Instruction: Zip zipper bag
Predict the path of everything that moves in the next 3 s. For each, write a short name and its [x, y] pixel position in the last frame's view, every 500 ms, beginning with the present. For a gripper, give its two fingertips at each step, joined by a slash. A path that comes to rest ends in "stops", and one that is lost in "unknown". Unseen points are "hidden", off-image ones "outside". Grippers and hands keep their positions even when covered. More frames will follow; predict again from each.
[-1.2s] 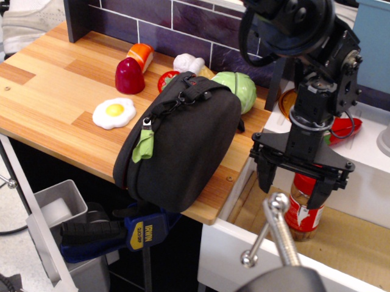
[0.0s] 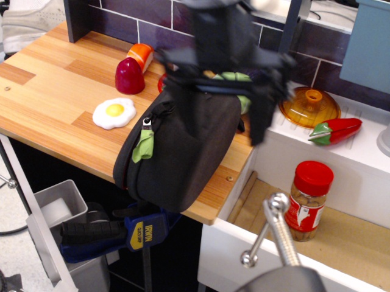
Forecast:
green zipper pull tab: [144, 144] [144, 144] [144, 144] [137, 145] [127, 148] [116, 153] hidden
black robot gripper: [192, 134]/[256, 145] [139, 145]/[197, 157] [111, 155]/[163, 170] [117, 158]/[151, 168] [117, 161]/[136, 168] [104, 174]/[115, 179] [88, 201]/[99, 207]

